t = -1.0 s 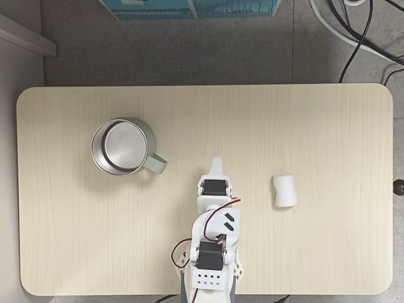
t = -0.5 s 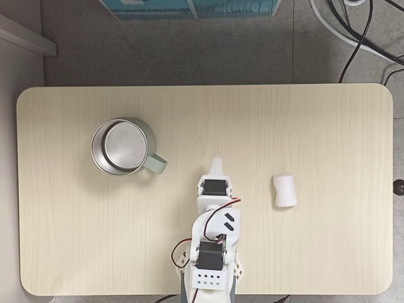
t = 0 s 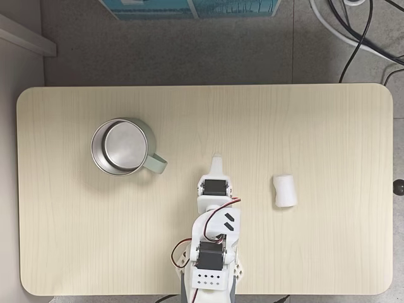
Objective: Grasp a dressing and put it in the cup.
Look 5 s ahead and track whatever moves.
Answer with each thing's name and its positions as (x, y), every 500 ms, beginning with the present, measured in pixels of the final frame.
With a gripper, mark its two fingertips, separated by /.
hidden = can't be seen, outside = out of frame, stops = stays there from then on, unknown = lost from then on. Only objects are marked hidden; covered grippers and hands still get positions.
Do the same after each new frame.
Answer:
white rolled dressing: (285, 191) (285, 191) (285, 191) (285, 191) (285, 191) (285, 191) (285, 191) (286, 193) (291, 180) (261, 151) (163, 144)
white robot gripper: (217, 157)/(217, 153) (232, 162)/(233, 158) (262, 171)/(262, 172) (308, 173)/(289, 193) (316, 174)/(286, 202) (304, 176)/(277, 200) (297, 185)/(276, 200) (295, 189)/(278, 201) (300, 175)/(284, 188) (266, 143)/(256, 160) (162, 136)/(165, 154)

